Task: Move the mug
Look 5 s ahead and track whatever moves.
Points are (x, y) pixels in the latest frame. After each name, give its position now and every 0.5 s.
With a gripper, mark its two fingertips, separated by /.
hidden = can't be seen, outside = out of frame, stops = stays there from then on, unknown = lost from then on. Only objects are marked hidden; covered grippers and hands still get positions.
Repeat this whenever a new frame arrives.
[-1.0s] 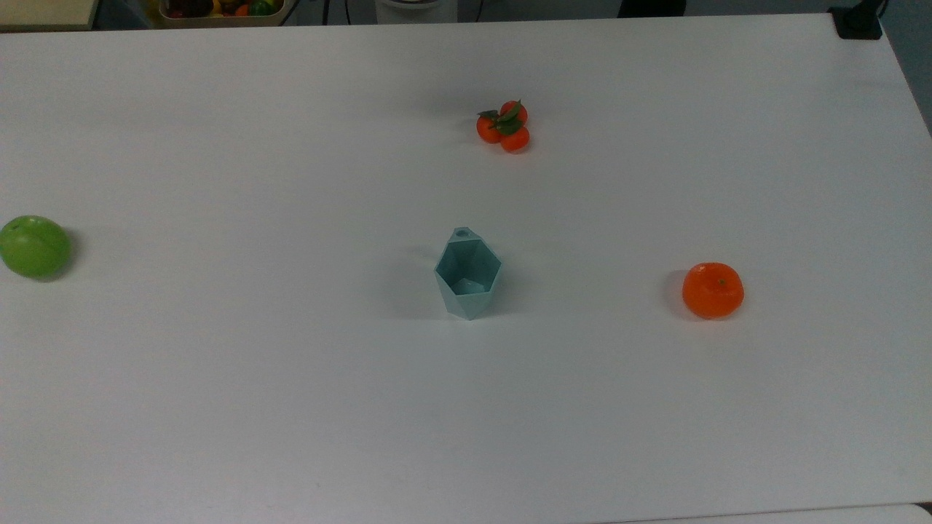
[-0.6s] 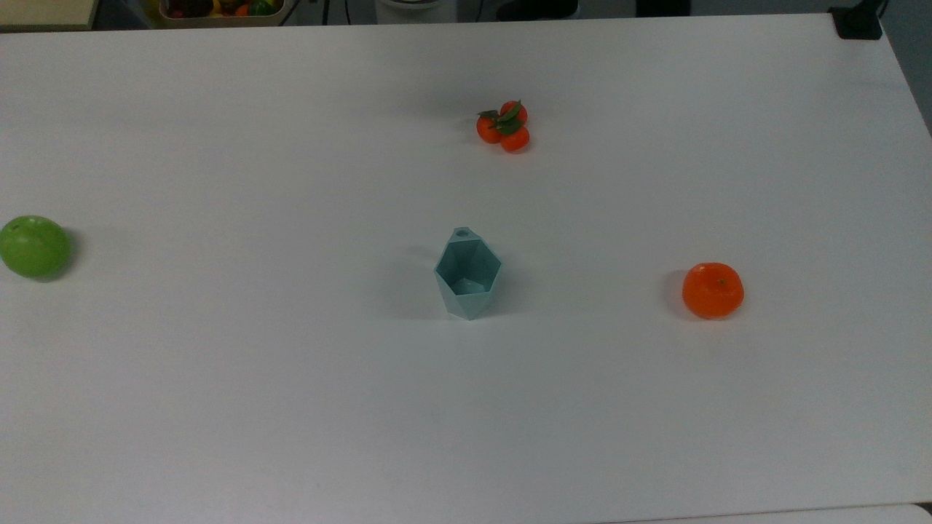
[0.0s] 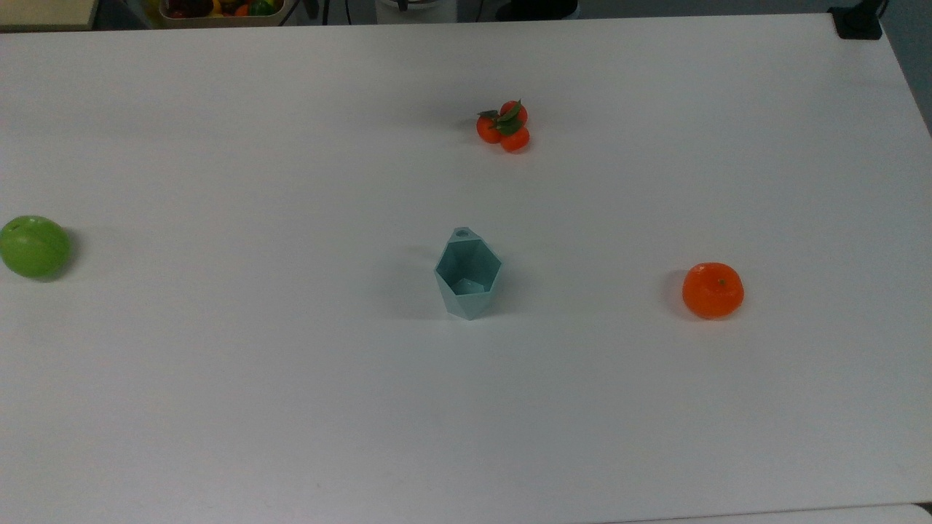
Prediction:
teal hexagonal mug: (467, 275) (467, 275) (467, 275) (467, 275) (467, 275) (467, 275) (469, 278) (471, 281) (441, 253) (358, 162) (305, 127)
gripper: (317, 15)/(399, 7) (365, 91)/(444, 83) (393, 168)/(468, 160) (429, 207)/(498, 197) (431, 228)/(486, 221) (437, 245)/(482, 239) (455, 254)/(476, 252) (458, 255)/(473, 254) (442, 241)/(459, 239) (363, 117)/(380, 117) (298, 93)/(313, 92)

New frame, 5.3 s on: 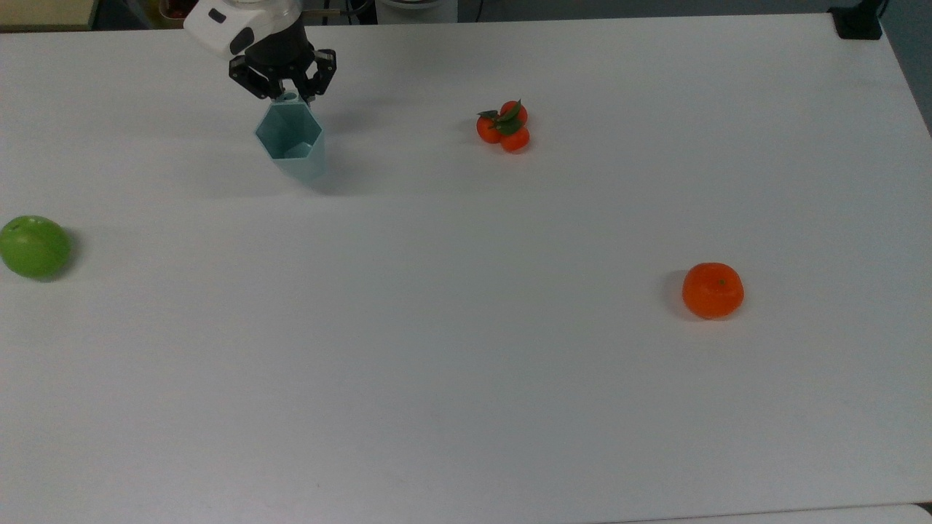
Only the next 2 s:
teal hexagonal mug: (293, 140) (296, 157) stops
gripper: (290, 112)/(305, 111) (294, 137)/(309, 136) (286, 138)/(323, 135) (275, 120)/(337, 115) (331, 63)/(403, 61)

